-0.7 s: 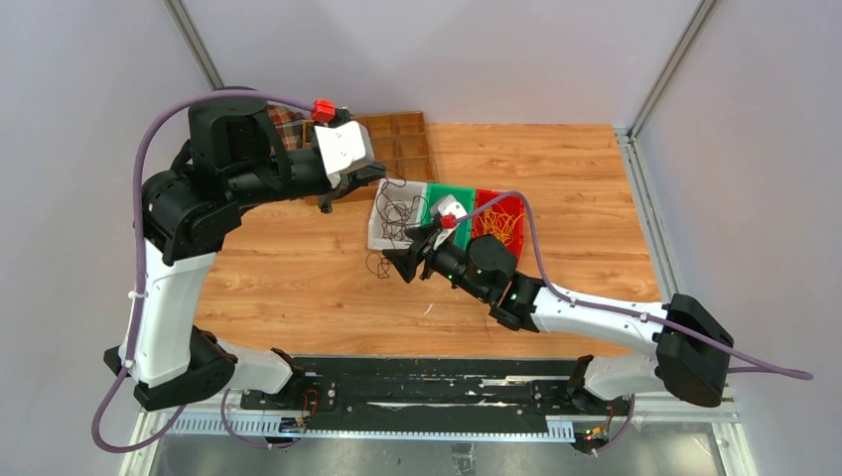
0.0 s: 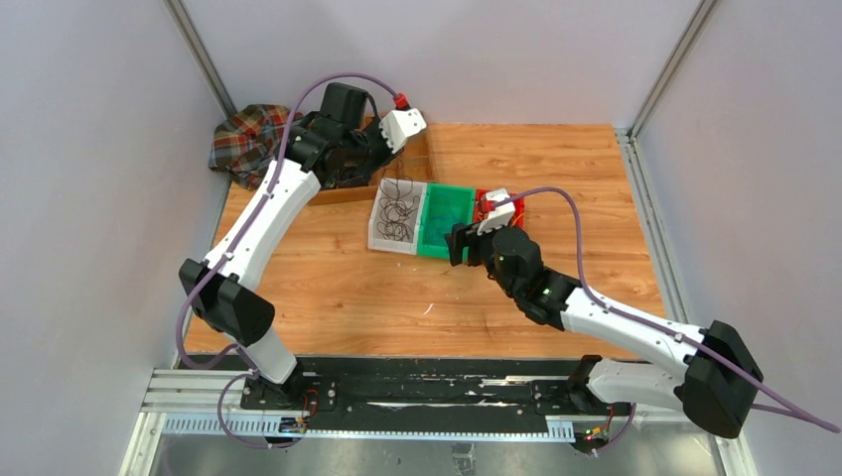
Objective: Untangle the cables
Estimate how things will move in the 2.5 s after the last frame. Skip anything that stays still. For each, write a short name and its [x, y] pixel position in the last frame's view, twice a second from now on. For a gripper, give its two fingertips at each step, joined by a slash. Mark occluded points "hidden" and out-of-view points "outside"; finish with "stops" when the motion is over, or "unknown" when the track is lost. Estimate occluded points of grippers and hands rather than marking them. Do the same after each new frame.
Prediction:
robot's left gripper: [389, 161]/[389, 161] [389, 176]/[390, 176] [397, 205]/[397, 205] [391, 193]/[406, 222] [310, 175]/[340, 201] [308, 246]/[340, 256]
robot's right gripper: [447, 234]/[476, 224] [468, 233]/[498, 226] [486, 230]/[518, 226] [504, 227]/[538, 225] [567, 218]/[602, 227] [598, 259]/[628, 273]

